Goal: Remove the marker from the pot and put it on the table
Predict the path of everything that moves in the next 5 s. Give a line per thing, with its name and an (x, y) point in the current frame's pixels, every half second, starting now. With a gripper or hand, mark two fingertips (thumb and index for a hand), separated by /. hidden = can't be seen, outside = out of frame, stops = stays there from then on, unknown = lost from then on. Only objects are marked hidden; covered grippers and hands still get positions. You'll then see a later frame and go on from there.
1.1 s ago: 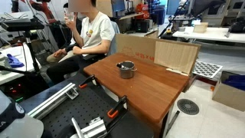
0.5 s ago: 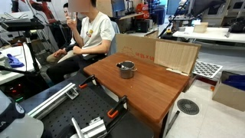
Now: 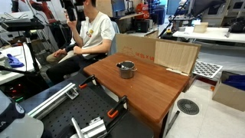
white marker with black cap: (124, 68) (124, 68) (124, 68) (124, 68) (124, 68) (124, 68) (125, 69) (125, 69) (127, 66) (132, 63) (142, 62)
human hand on the left: (73, 14)/(66, 14) (74, 13)/(67, 14) (73, 13)/(67, 13) (73, 13)/(66, 13) (74, 13)/(67, 15) (73, 13)/(67, 14) (72, 12)/(65, 11) (72, 12)/(64, 9) stops
gripper: (82, 20)/(73, 21) (102, 39)/(94, 35) (115, 52)/(108, 46) (123, 60)/(116, 53) (127, 66)/(120, 61) (125, 68)/(118, 64) (124, 69)/(120, 66) (123, 68)/(121, 67) (124, 64)/(122, 63) (126, 56)/(124, 55) (138, 56)/(136, 55)

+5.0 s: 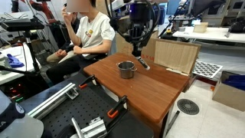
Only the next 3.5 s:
white marker with black cap: (142, 62) (157, 67) (162, 72) (162, 77) (159, 81) (157, 83) stops
human hand on the left: (71, 12)/(64, 8) (71, 12)/(63, 9) (70, 13)/(62, 10) (55, 27)/(49, 27) (26, 47)/(21, 49) (25, 43)/(21, 44) (20, 45)/(14, 47) (18, 46)/(11, 48)
human hand on the right: (75, 47)/(74, 49) (75, 47)/(74, 49) (75, 47)/(74, 49) (75, 48)/(73, 50) (67, 47)/(66, 50) (47, 42)/(43, 45) (28, 43)/(23, 45) (21, 44)/(15, 45)
gripper: (138, 56)/(136, 55) (152, 63)/(150, 61) (156, 68)/(155, 66) (156, 76)/(155, 75) (152, 82)/(150, 81) (152, 84)/(148, 81) (156, 80)/(148, 75) (156, 64)/(146, 59)

